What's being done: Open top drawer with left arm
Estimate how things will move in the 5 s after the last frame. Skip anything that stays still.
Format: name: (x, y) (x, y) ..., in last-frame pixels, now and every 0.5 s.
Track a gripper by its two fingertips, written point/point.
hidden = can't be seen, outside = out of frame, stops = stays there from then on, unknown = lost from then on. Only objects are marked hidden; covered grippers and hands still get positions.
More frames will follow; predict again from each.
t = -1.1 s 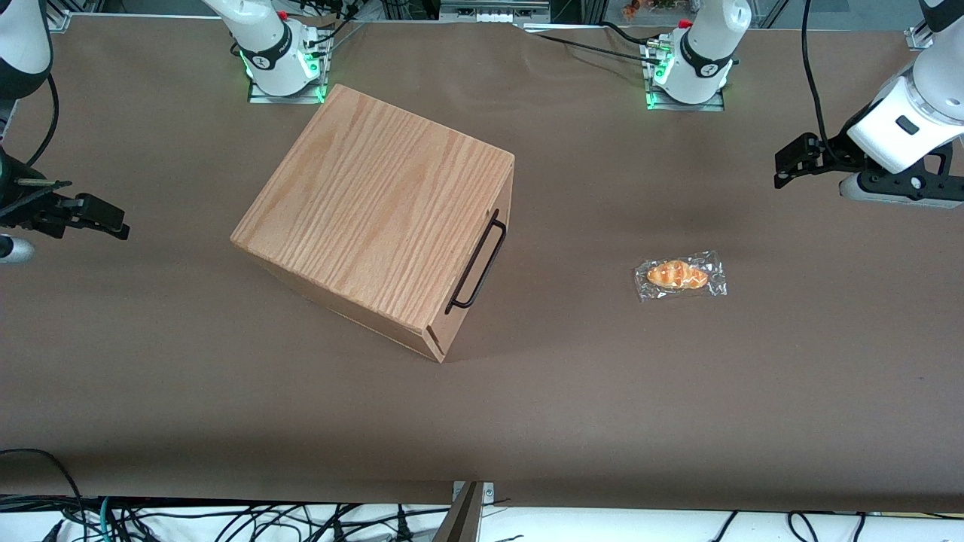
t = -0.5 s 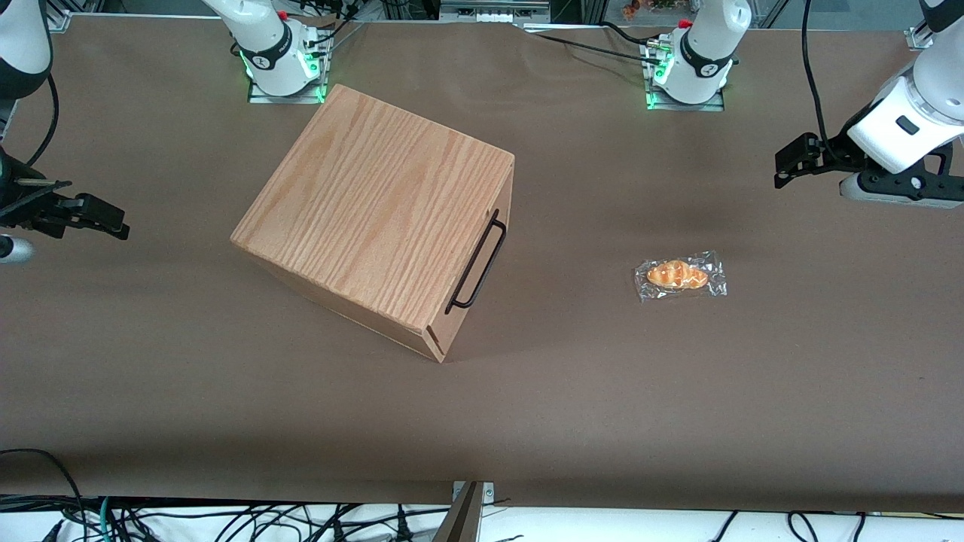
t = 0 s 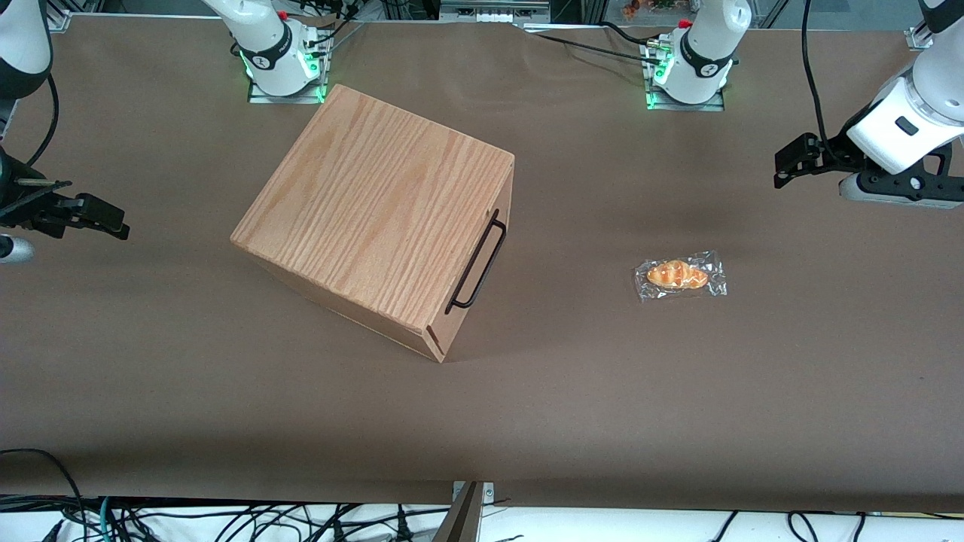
wooden top drawer with black handle: (402, 229) (402, 229) (402, 229) (402, 229) (402, 229) (402, 229) (402, 229) (402, 229) (402, 229) (430, 241) (464, 256)
gripper: (778, 180)/(839, 185) (777, 177)/(838, 182) (770, 179)/(829, 184) (687, 193)/(740, 207) (567, 224)/(615, 248) (506, 247)/(550, 273) (481, 260)/(524, 284) (482, 263)/(524, 286) (483, 265)/(524, 287) (501, 276)/(542, 299) (545, 293)/(587, 313)

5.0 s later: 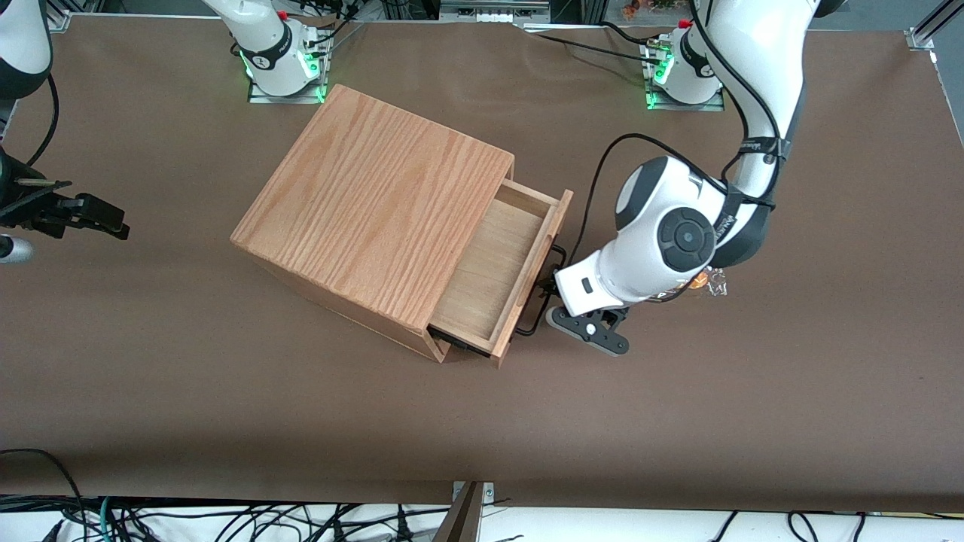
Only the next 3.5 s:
wooden top drawer with black handle: (462, 256) (494, 267) (505, 271) stops
gripper: (544, 292)/(586, 313) (575, 303)/(618, 321) (588, 307)/(630, 326) (582, 297)/(624, 312) (623, 268)/(669, 286) (725, 232)/(783, 246) (764, 231)/(827, 242) (786, 206)/(845, 211)

